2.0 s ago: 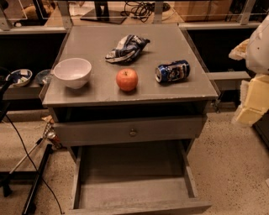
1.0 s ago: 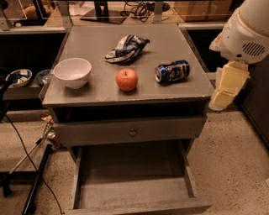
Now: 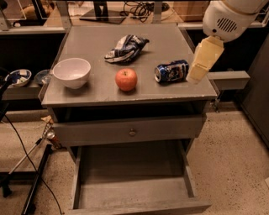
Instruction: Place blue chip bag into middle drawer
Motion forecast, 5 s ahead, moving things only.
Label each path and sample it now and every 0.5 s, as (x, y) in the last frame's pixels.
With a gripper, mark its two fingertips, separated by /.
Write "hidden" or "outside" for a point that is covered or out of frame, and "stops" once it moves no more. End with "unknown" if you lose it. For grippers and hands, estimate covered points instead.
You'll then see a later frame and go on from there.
robot gripper: (192, 82)/(195, 68) (184, 77)/(188, 64) (164, 64)/(168, 52) (150, 57)/(154, 45) (141, 50)/(145, 39) (132, 44)/(135, 34) (131, 45)/(134, 34) (127, 49)/(130, 38) (123, 50)/(126, 38) (124, 53)/(127, 41) (125, 57)/(128, 44)

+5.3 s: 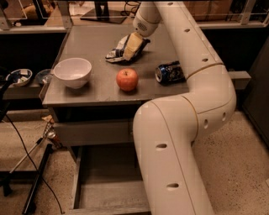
blue chip bag: (127, 50) (127, 50) (127, 50) (127, 50) (125, 51) (124, 49) (124, 49) (124, 49) (126, 46) (129, 35) (134, 25)
robot gripper: (126, 60)/(128, 45) (124, 61)/(126, 46) (121, 63)/(123, 47) (121, 64)/(123, 49) (122, 63)/(124, 51) (124, 61)/(125, 53) (125, 59)/(125, 55) (125, 59)/(125, 55) (127, 54)/(127, 50) (131, 43)/(131, 39) (135, 34)/(135, 30)

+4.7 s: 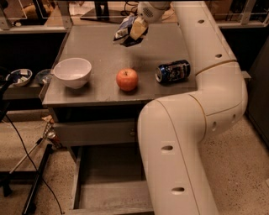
blue chip bag: (131, 31) (135, 23) (137, 19) (148, 5) (152, 1) (152, 1) hidden hidden hidden hidden hidden
robot gripper: (132, 39)/(132, 35) (136, 32)/(136, 28) (140, 28)/(139, 24) (150, 12)/(148, 9) (153, 7)/(151, 3) (153, 7)/(151, 3) outside outside outside outside outside

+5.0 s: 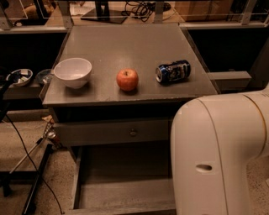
blue chip bag: hidden hidden hidden hidden (183, 0) (196, 0) (203, 0) (198, 7) (195, 27) (193, 37) (172, 50)
robot gripper: outside outside outside outside outside (203, 1)/(202, 0) outside outside (194, 37)/(192, 30) (192, 50)/(191, 43) (171, 63)/(170, 57)

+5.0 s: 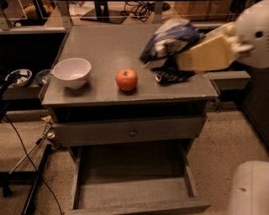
blue chip bag: (172, 50) (138, 79) (127, 97) (128, 110) (136, 134) (138, 150) (124, 154) (116, 160) (116, 164) (118, 170) (121, 178)
robot gripper: (171, 63)/(170, 57) (139, 92)/(138, 85) (129, 109)/(128, 103) (130, 121)/(129, 116) (139, 145)/(138, 139) (140, 161)/(139, 156) (127, 163)/(126, 157) (118, 168)/(117, 163) (118, 171)/(117, 167) (119, 177)/(118, 172) (122, 183)/(121, 179)

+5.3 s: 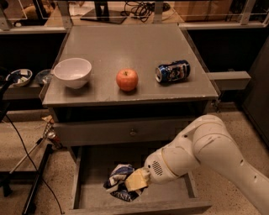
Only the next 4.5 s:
robot gripper: (124, 188)/(124, 183) (123, 185)/(123, 181) (124, 184)/(125, 181) (123, 183)/(123, 179) (121, 182)/(122, 178) (120, 181)/(121, 178) (122, 185)/(124, 182) (124, 187)/(125, 184) (124, 184)/(126, 181) (127, 179)/(128, 176)

